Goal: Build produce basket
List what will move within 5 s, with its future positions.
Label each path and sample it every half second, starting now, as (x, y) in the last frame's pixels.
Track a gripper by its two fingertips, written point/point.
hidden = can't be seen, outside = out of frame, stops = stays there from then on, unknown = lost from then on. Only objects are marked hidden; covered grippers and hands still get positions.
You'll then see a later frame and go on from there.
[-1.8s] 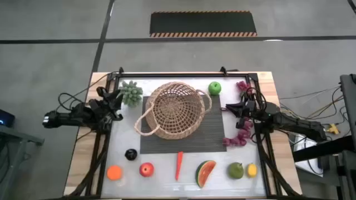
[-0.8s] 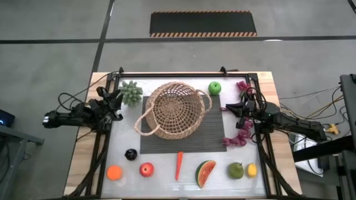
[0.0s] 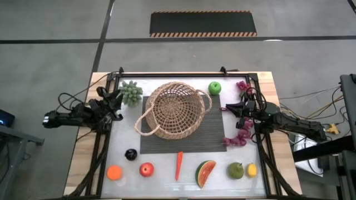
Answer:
robot's left gripper: (123, 91)/(125, 95) (123, 91)/(125, 95) (123, 91)/(125, 95) (123, 91)/(125, 95) (123, 91)/(125, 95) (123, 92)/(124, 95) (124, 94)/(123, 97) (129, 93)/(129, 97) (124, 91)/(125, 95) (120, 89)/(122, 93) (118, 87)/(119, 91)
robot's right gripper: (223, 108)/(223, 107) (223, 108)/(223, 107) (223, 108)/(223, 107) (223, 108)/(223, 107) (223, 108)/(223, 107) (223, 107)/(223, 107) (233, 93)/(233, 93) (228, 88)/(228, 87) (220, 76)/(221, 76) (215, 71)/(215, 71) (217, 72)/(217, 72)

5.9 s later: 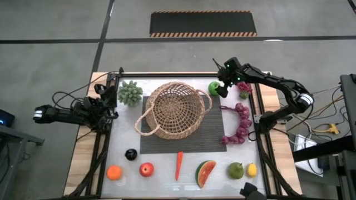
green apple: (215, 88) (212, 90) (209, 92) (206, 94) (205, 97) (205, 97) (205, 97) (207, 92) (212, 76) (210, 77) (201, 91)
robot's left gripper: (118, 88)/(120, 92) (119, 88)/(121, 92) (119, 88)/(121, 92) (119, 88)/(121, 92) (119, 87)/(121, 91) (119, 87)/(121, 90) (119, 87)/(121, 90) (119, 87)/(121, 90) (118, 88)/(120, 93) (131, 85)/(133, 90) (151, 93)/(153, 99)
robot's right gripper: (214, 89)/(218, 81) (212, 90)/(216, 83) (214, 89)/(216, 84) (212, 86)/(216, 80) (209, 100)/(210, 91) (204, 98)/(207, 90) (203, 100)/(205, 92) (205, 97)/(207, 91) (213, 77)/(216, 70) (212, 81)/(214, 71) (208, 98)/(207, 86)

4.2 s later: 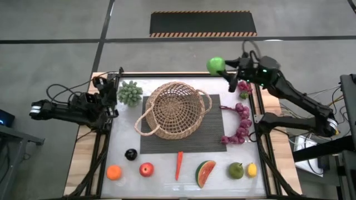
green apple: (216, 66) (205, 84) (199, 93) (196, 96) (192, 100) (191, 100) (191, 99) (192, 103) (189, 104) (183, 107) (164, 114)
robot's left gripper: (120, 84)/(122, 89) (141, 92)/(143, 98) (162, 98)/(163, 103) (179, 90)/(184, 103) (184, 99)/(186, 115) (182, 93)/(186, 109) (183, 96)/(186, 109) (185, 99)/(187, 111) (184, 103)/(186, 114) (181, 102)/(182, 113) (177, 103)/(178, 115)
robot's right gripper: (217, 70)/(221, 62) (210, 89)/(210, 78) (207, 100)/(206, 88) (199, 106)/(197, 94) (197, 105)/(196, 93) (196, 106)/(195, 94) (195, 106)/(194, 94) (196, 111)/(194, 94) (200, 106)/(201, 91) (200, 107)/(201, 92) (207, 105)/(207, 91)

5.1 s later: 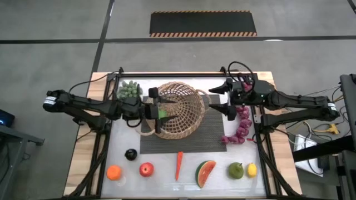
string of purple onions: (239, 125) (239, 125) (239, 125) (239, 125) (239, 125) (239, 125) (238, 128) (236, 132) (231, 124) (231, 101) (233, 83)
robot's left gripper: (176, 102)/(177, 114) (170, 98)/(172, 110) (169, 97)/(170, 109) (164, 94)/(167, 107) (163, 94)/(166, 107) (163, 94)/(166, 106) (163, 94)/(166, 107) (163, 94)/(166, 106) (163, 94)/(166, 106) (164, 94)/(167, 106) (161, 90)/(165, 103)
robot's right gripper: (209, 105)/(208, 92) (209, 84)/(218, 74) (224, 88)/(236, 80) (229, 100)/(240, 92) (225, 107)/(235, 100) (223, 111)/(232, 104) (224, 112)/(229, 108) (226, 110)/(226, 110) (223, 97)/(223, 97) (227, 76)/(227, 76) (236, 48)/(236, 48)

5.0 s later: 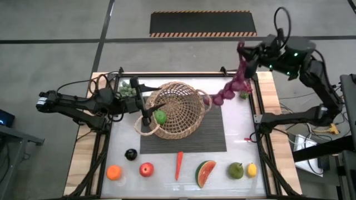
string of purple onions: (233, 83) (217, 79) (202, 75) (187, 92) (182, 104) (183, 111) (178, 110) (175, 109) stops
robot's left gripper: (161, 90)/(165, 103) (158, 81)/(164, 93) (149, 75)/(156, 87) (147, 83)/(153, 96) (146, 91)/(150, 105) (147, 93)/(151, 106) (150, 96)/(154, 110) (162, 114)/(163, 128) (155, 142)/(153, 156) (127, 160)/(132, 168) (125, 151)/(132, 157)
robot's right gripper: (236, 48)/(236, 48) (239, 13)/(239, 13) (199, 33)/(200, 33) (176, 59)/(176, 58) (170, 79)/(170, 78) (172, 90)/(173, 87) (183, 93)/(186, 85) (199, 104)/(201, 95) (205, 122)/(206, 111) stops

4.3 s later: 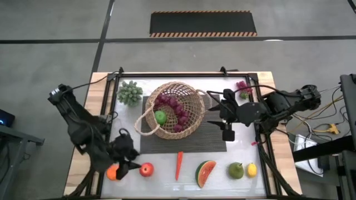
dark mangosteen: (131, 154) hidden hidden hidden (139, 154) (158, 144) (170, 134) (174, 131) (177, 127) (180, 123) (183, 118)
robot's left gripper: (139, 156)/(140, 167) (126, 153)/(133, 159) (126, 151)/(133, 157) (128, 152)/(132, 156) (141, 153)/(144, 160) (156, 139)/(156, 148) (168, 134)/(168, 138) (175, 127)/(176, 130) (177, 125)/(178, 128) (178, 122)/(179, 125) (176, 120)/(179, 126)
robot's right gripper: (207, 121)/(208, 112) (206, 123)/(207, 113) (207, 122)/(207, 113) (207, 123)/(207, 113) (205, 125)/(205, 115) (196, 132)/(195, 122) (187, 135)/(185, 121) (182, 134)/(179, 117) (177, 130)/(176, 116) (177, 128)/(176, 118) (178, 127)/(177, 117)

